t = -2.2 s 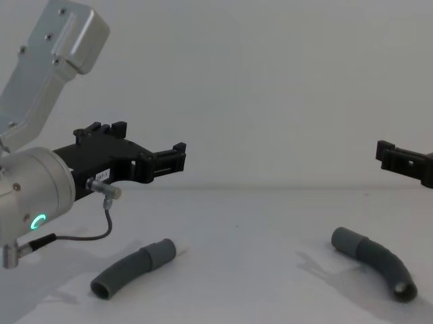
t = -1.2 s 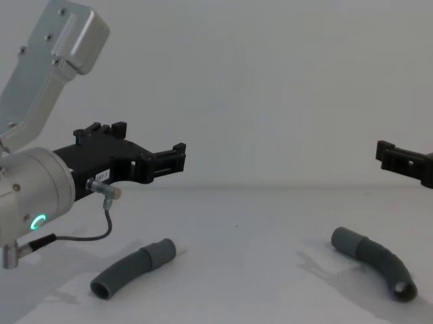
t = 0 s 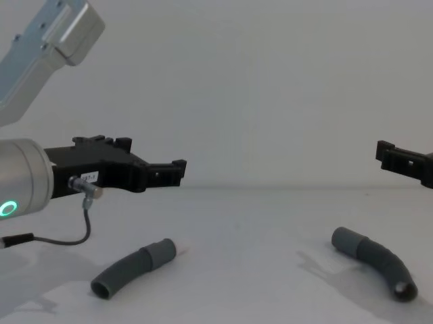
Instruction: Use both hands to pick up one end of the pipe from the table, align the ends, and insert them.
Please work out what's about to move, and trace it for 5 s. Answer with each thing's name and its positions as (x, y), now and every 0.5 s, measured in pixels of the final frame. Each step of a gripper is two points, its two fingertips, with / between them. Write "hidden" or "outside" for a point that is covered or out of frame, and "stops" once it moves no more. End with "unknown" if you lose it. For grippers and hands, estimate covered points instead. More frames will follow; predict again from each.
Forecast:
gray hose with white connector: (137, 265) (137, 265) (137, 265) (137, 265) (137, 265) (137, 265) (137, 265) (137, 265) (135, 263) (132, 261) (127, 257)
robot's left gripper: (127, 143)/(179, 166) (123, 161)/(172, 184) (127, 187)/(172, 209) (128, 202)/(169, 226) (129, 210)/(169, 234) (131, 215)/(170, 239) (130, 220)/(169, 244) (128, 222)/(167, 246) (127, 228)/(165, 251) (133, 234)/(159, 250) (138, 238)/(151, 246)

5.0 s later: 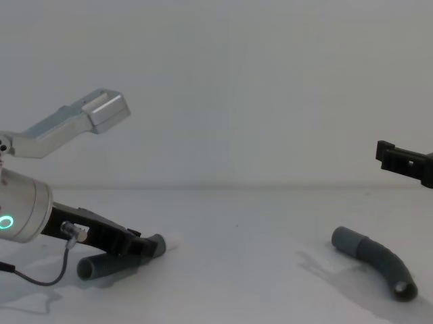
robot's right gripper: (384, 155)/outside (377, 166)/outside (364, 203)/(416, 186) (354, 227)/(403, 215) (349, 238)/(396, 227) (355, 254)/(399, 234) (359, 266)/(402, 244) (359, 260)/(401, 240) (361, 261)/(402, 240) (360, 271)/(400, 248) (363, 271)/(395, 252)

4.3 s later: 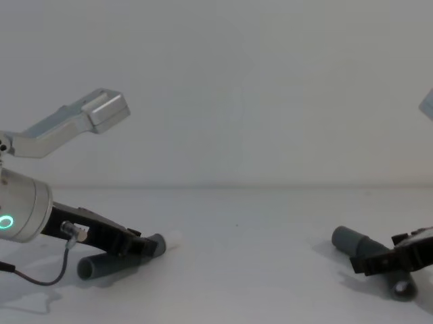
gray hose with white connector: (127, 257) (127, 257) (127, 257) (127, 257) (130, 252) (143, 224) (151, 201) (150, 188) (163, 174) (175, 174) (181, 180)
gray hose with open cuff: (379, 259) (378, 259) (378, 259) (381, 261) (383, 256) (389, 228) (396, 191) (398, 185) (389, 205) (381, 207) (372, 199)
robot's left gripper: (138, 238)/(151, 246) (138, 238)/(151, 246) (138, 238)/(151, 246) (138, 238)/(151, 246) (139, 237)/(152, 245) (156, 204)/(168, 214) (163, 183)/(173, 194) (163, 168)/(170, 181) (180, 153)/(186, 167) (193, 154)/(197, 170) (200, 158)/(203, 176)
robot's right gripper: (360, 269)/(400, 246) (361, 272)/(399, 250) (369, 268)/(390, 255) (375, 265)/(386, 258) (375, 264)/(387, 257) (383, 232)/(395, 224) (391, 194)/(402, 185) (394, 193)/(400, 180) (388, 220)/(389, 203) (380, 220)/(380, 202) (368, 212)/(368, 194)

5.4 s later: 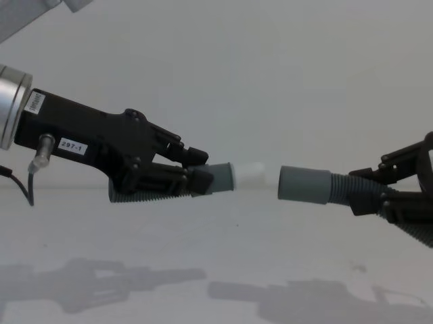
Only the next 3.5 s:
gray hose with white connector: (185, 182) (190, 182) (194, 182) (197, 183) (199, 184) (199, 185) (197, 186) (196, 187)
gray hose with open cuff: (363, 194) (357, 193) (356, 192) (355, 191) (352, 188) (349, 188) (347, 191) (345, 193)
robot's left gripper: (204, 161)/(207, 178) (209, 162)/(212, 179) (212, 161)/(216, 179) (215, 161)/(219, 179) (219, 162)/(222, 180) (218, 164)/(220, 182) stops
robot's right gripper: (354, 205)/(355, 188) (346, 202)/(348, 186) (346, 203)/(348, 187) (344, 201)/(347, 185) (341, 197)/(343, 181) (332, 195)/(335, 179) (323, 198)/(324, 182) (319, 200)/(321, 183)

